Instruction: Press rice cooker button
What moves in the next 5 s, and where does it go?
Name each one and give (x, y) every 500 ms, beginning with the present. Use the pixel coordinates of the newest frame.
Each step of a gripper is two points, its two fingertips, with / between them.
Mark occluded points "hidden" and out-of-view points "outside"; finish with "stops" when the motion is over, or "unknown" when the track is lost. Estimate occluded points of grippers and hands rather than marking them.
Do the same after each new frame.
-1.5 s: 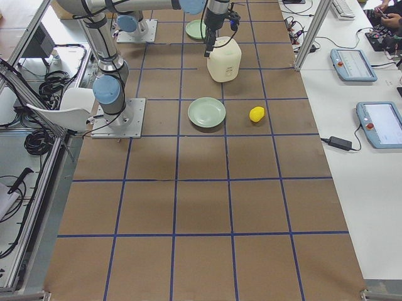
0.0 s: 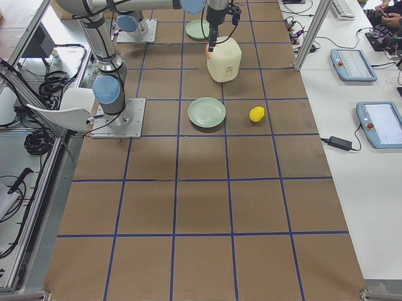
cream rice cooker: (224, 60) (224, 60) (224, 60) (224, 60) (224, 60) (224, 59) (224, 58) (224, 55) (223, 54) stops
robot gripper: (210, 51)/(212, 51) (217, 50)/(219, 50) (225, 49)/(227, 49) (229, 50)/(231, 50) (229, 52)/(231, 52) (230, 51)/(232, 51) (230, 48)/(232, 48) (230, 34)/(231, 34) (223, 38)/(225, 38) (217, 41)/(219, 41) (210, 45)/(212, 45)

